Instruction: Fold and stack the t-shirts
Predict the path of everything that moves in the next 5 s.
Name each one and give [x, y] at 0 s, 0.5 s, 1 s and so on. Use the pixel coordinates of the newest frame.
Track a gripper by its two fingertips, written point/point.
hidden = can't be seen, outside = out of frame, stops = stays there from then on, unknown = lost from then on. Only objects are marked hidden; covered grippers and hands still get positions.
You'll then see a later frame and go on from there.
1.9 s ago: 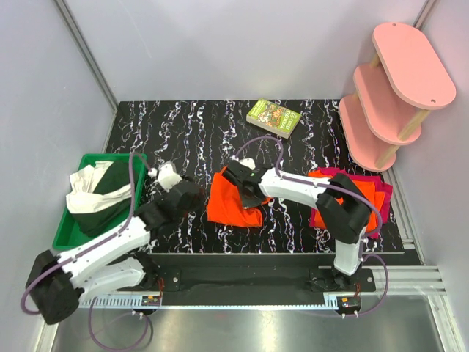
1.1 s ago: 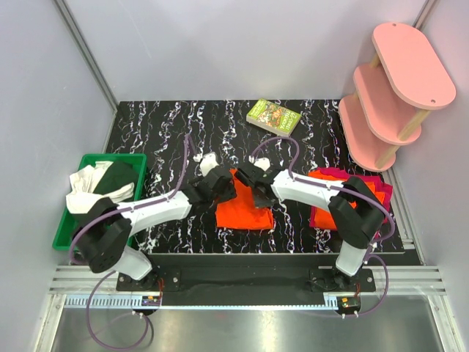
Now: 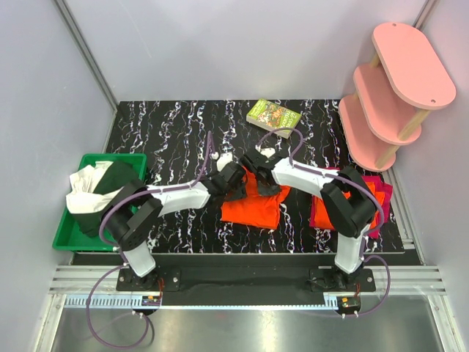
orange t-shirt: [253, 201] [258, 196] [253, 195] [247, 193] [248, 192] [249, 191] [249, 191] [249, 191] [261, 192] [285, 184] [308, 179]
robot's left gripper: [236, 194]/[245, 192] [230, 202]/[238, 201] [219, 192]/[229, 190] [230, 194]/[239, 192] [236, 195]/[244, 193] [236, 195]/[245, 193] [236, 195]/[244, 193] [235, 195]/[243, 193] [227, 189]/[237, 187] [215, 189]/[225, 186] [214, 193]/[224, 191]
robot's right gripper: [270, 194]/[271, 194] [274, 192]/[274, 192] [259, 185]/[259, 185] [260, 181]/[266, 182] [270, 186]/[277, 187] [269, 192]/[279, 192] [266, 191]/[276, 192] [269, 192]/[269, 192] [285, 191]/[285, 191] [294, 162]/[294, 162] [319, 157]/[319, 157]

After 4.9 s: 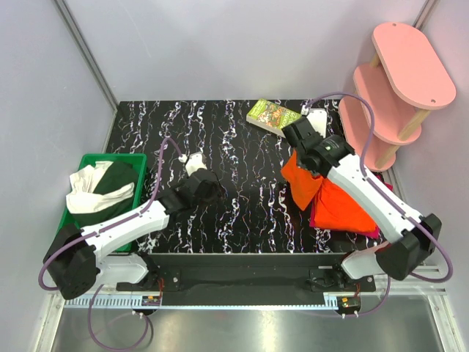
orange t-shirt: [303, 177] [323, 184] [332, 190] [341, 191] [348, 193] [351, 195] stops
robot's left gripper: [214, 193]/[224, 190] [216, 195]/[226, 192] [219, 196]/[229, 194] [219, 194]/[228, 192] [219, 194]/[228, 192] [218, 195]/[227, 194] [228, 198]/[237, 197] [239, 194]/[248, 194] [240, 195]/[249, 195] [243, 199]/[252, 199] [239, 196]/[248, 197]
robot's right gripper: [311, 159]/[311, 159] [339, 161]/[339, 161] [354, 185]/[354, 185] [371, 178]/[371, 178] [377, 193]/[377, 193] [366, 190]/[379, 197] [355, 172]/[365, 178] [341, 188]/[349, 195] [341, 187]/[347, 194] [353, 172]/[359, 180] [366, 200]/[369, 206]

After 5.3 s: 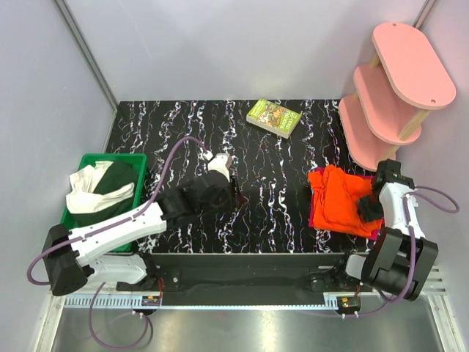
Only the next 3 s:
robot's left gripper: [235, 199]/[244, 200] [231, 198]/[241, 199] [236, 204]/[245, 205] [270, 191]/[279, 192] [313, 201]/[320, 203] [301, 214]/[306, 217] [229, 190]/[242, 194]
robot's right gripper: [360, 215]/[362, 221] [361, 209]/[364, 216] [371, 184]/[375, 191] [374, 189]/[380, 200] [378, 181]/[384, 192] [365, 183]/[369, 191] [313, 165]/[324, 170]

